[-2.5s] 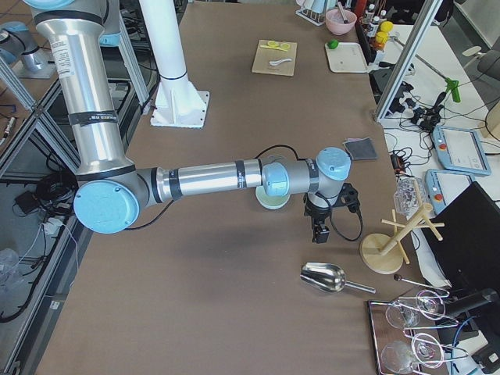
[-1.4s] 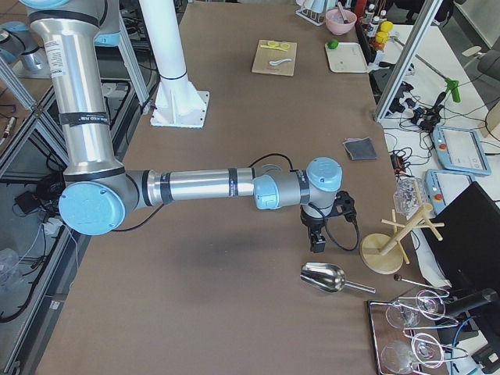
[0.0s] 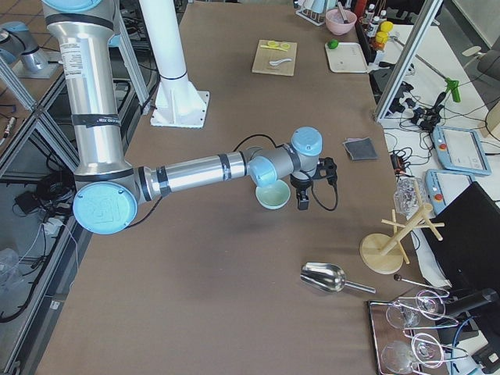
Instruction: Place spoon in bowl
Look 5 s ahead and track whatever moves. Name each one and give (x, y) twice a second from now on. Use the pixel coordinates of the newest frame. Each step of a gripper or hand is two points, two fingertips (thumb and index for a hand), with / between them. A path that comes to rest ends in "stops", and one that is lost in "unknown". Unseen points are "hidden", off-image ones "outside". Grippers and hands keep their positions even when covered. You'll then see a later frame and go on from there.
light green bowl: (273, 194) (273, 194) (273, 194) (273, 192) (272, 187) (272, 171) (273, 135) (272, 111) (269, 106) (267, 104) (267, 103)
left gripper (near arm): (303, 210)/(302, 205) (291, 211)/(290, 206) (279, 212)/(278, 206) (275, 211)/(275, 205) (273, 204)/(273, 199) (272, 185)/(272, 182) (269, 146)/(269, 144) (266, 121)/(266, 118) (262, 115)/(263, 113) (260, 113)/(262, 111) (259, 112)/(262, 109)
right gripper (far arm): outside outside (292, 34)/(292, 31) (292, 35)/(292, 33) (290, 40)/(290, 38) (288, 47)/(288, 44) (286, 56)/(286, 53) (284, 62)/(284, 59) stops
hand on the left: outside outside outside outside outside (469, 25)/(464, 24) (462, 45)/(458, 44) (455, 52)/(451, 52) (450, 46)/(444, 45) stops

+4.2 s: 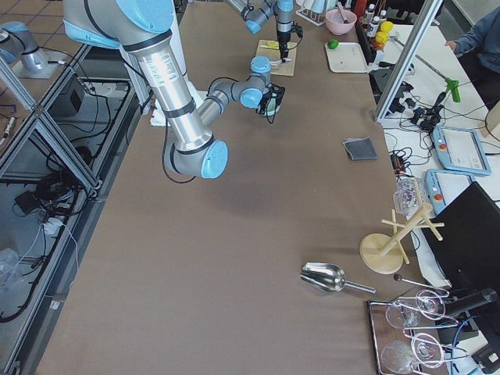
white spoon: (279, 62) (279, 62) (281, 63) (285, 67) (282, 76) (275, 86) (270, 95) (271, 98) stops
green-handled grabber tool: (431, 69) (431, 69) (431, 69) (431, 69) (431, 69) (431, 69) (431, 69) (431, 69) (431, 69) (431, 69) (441, 55)
left gripper (near arm): (260, 114)/(262, 112) (259, 113)/(262, 110) (262, 116)/(264, 113) (270, 128)/(272, 125) (275, 138)/(276, 135) (278, 148)/(279, 145) (283, 162)/(283, 159) (292, 189)/(292, 185) (301, 218)/(301, 213) (309, 252)/(308, 246) (311, 249)/(310, 243)
right gripper (far arm): (284, 63)/(284, 60) (284, 63)/(284, 60) (285, 64)/(285, 62) (288, 68)/(288, 65) (285, 76)/(285, 73) (279, 86)/(279, 83) (276, 86)/(276, 83) (285, 55)/(286, 53) (291, 34)/(292, 32) outside outside
hand on the left: (450, 46)/(445, 45) (450, 47)/(445, 45) (451, 47)/(445, 45) outside outside outside (477, 10)/(476, 4) outside outside (462, 49)/(455, 52) (464, 36)/(459, 35)
hand on the right: outside outside outside outside outside outside (494, 51)/(491, 56) outside outside (437, 64)/(430, 68) outside

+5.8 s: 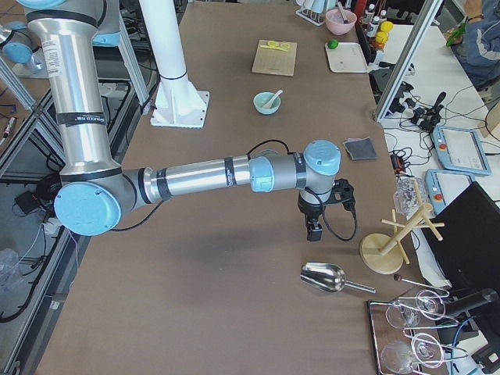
green-handled grabber tool: (457, 32) (452, 45) (448, 59) (445, 65) stops
left gripper (near arm): (314, 241)/(313, 236) (307, 240)/(307, 235) (300, 239)/(300, 234) (296, 238)/(296, 234) (294, 239)/(294, 234) (293, 241)/(292, 236) (291, 247)/(291, 242) (290, 253)/(290, 248) (289, 256)/(289, 251) (290, 254)/(290, 248) (296, 248)/(296, 243)
hand on the left: (468, 16)/(465, 9) (464, 25)/(460, 24) (460, 35)/(456, 38) (458, 39)/(454, 45) stops

